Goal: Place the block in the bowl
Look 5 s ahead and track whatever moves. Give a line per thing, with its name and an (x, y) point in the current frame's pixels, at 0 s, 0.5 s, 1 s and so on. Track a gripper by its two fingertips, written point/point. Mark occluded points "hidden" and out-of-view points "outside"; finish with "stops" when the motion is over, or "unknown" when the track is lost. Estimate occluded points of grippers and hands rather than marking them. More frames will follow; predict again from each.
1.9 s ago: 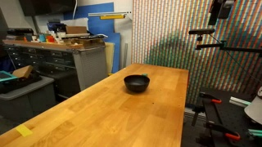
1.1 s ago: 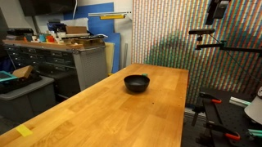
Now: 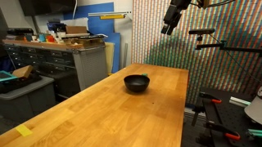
gripper: (168, 35)/(163, 34) (156, 40)/(150, 41) (149, 45)/(142, 47) (149, 50)/(143, 53) (151, 55)/(146, 58) (150, 59)/(146, 62) (149, 63)/(144, 66) (148, 67)/(143, 71) (147, 70)/(143, 74) (146, 69)/(141, 73) (147, 72)/(143, 76)

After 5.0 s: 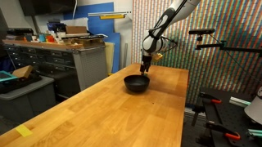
green block: (145, 76) (145, 76) (145, 76) (143, 72) (140, 68) (138, 70) (138, 77) (140, 81) (139, 83) stops
gripper: (147, 72)/(143, 76) (147, 73)/(144, 76) (147, 74)/(145, 76) (147, 73)/(145, 74) (143, 67)/(141, 69) (140, 69)/(138, 71) (141, 76)/(139, 78) (144, 82)/(142, 84) (140, 83)/(138, 87) (141, 77)/(137, 82) (140, 60)/(136, 63)

